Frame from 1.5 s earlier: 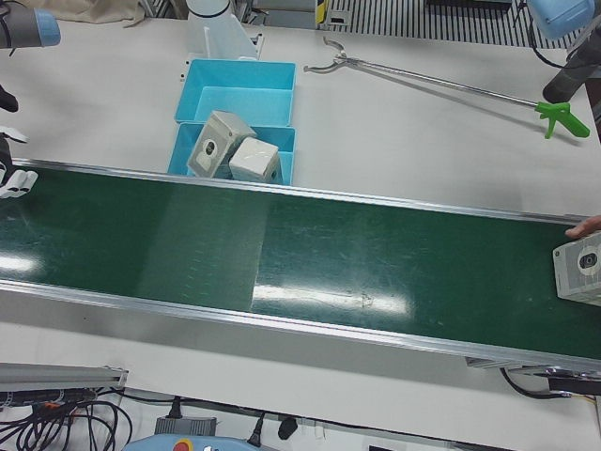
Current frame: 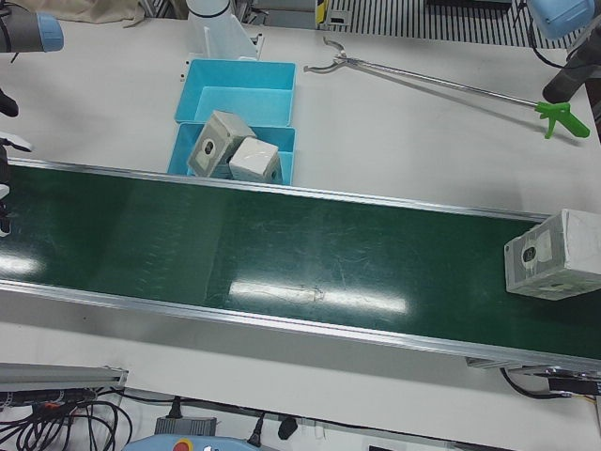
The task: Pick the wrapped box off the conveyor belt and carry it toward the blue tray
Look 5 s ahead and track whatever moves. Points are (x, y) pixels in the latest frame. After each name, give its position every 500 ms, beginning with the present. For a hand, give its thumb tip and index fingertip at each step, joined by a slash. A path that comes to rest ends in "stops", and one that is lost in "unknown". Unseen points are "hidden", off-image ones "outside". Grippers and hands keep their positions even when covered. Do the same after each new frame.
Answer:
plastic-wrapped white box: (558, 256) (540, 253) (523, 250) (508, 248) (494, 246) (471, 244) (450, 241) (430, 239) (410, 237) (389, 235) (371, 233)
black and white five-fingered robot hand: (32, 148)/(8, 189) (28, 140)/(5, 191) (23, 132)/(2, 194) (21, 133)/(0, 197) (22, 145)/(0, 200) (20, 151)/(0, 204) (19, 153)/(0, 204) (19, 150)/(0, 202) outside outside outside

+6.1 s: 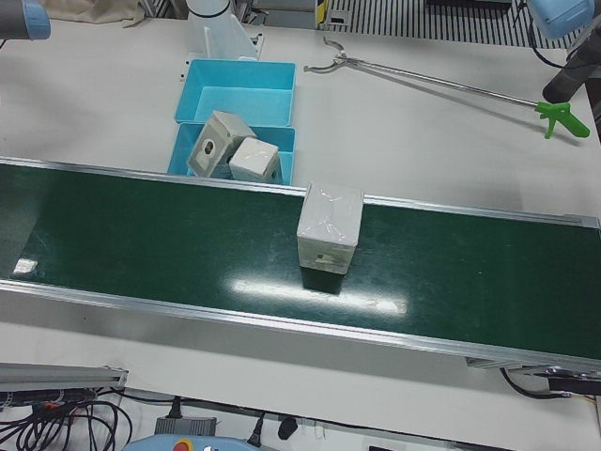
plastic-wrapped white box: (330, 228) (314, 226) (298, 224) (277, 222) (254, 219) (235, 217) (217, 215) (201, 214) (185, 212) (169, 210) (153, 208)

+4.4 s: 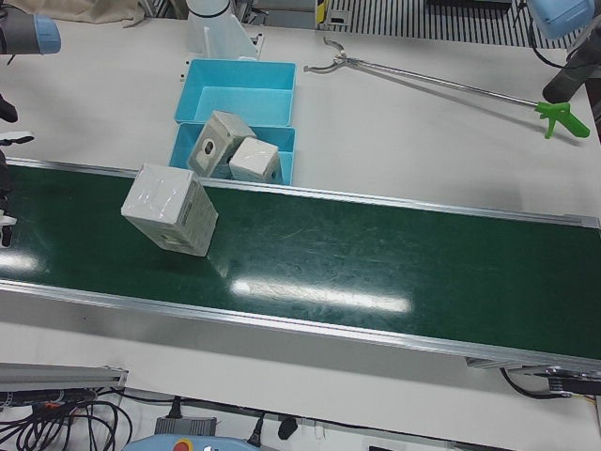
plastic-wrapped white box: (171, 210) (155, 208) (140, 206) (124, 205) (109, 203) (94, 201) (76, 199) (66, 197) (65, 189) (81, 144) (100, 105)
black and white five-fingered robot hand: (34, 136)/(16, 221) (29, 127)/(19, 223) (24, 118)/(23, 224) (31, 124)/(27, 227) (41, 134)/(31, 229) (51, 145)/(35, 232) (60, 150)/(43, 234) (62, 155)/(54, 230) (61, 156)/(65, 215) (77, 117)/(76, 168) (95, 84)/(91, 128)

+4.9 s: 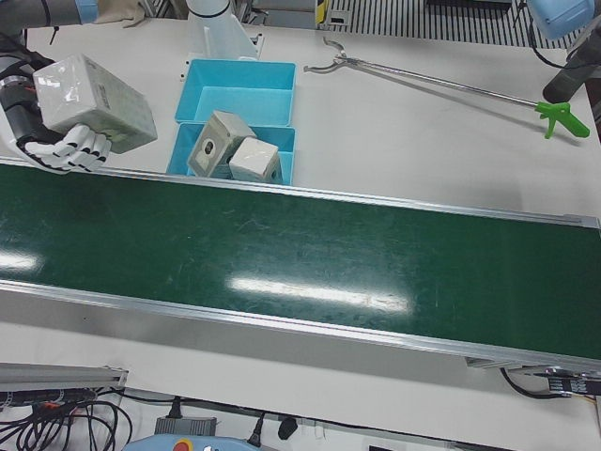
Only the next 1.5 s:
plastic-wrapped white box: (96, 105) (129, 104) (162, 103) (189, 101)
black and white five-fingered robot hand: (91, 85)/(86, 128) (121, 80)/(120, 126) (151, 75)/(153, 125) (176, 71)/(180, 124)

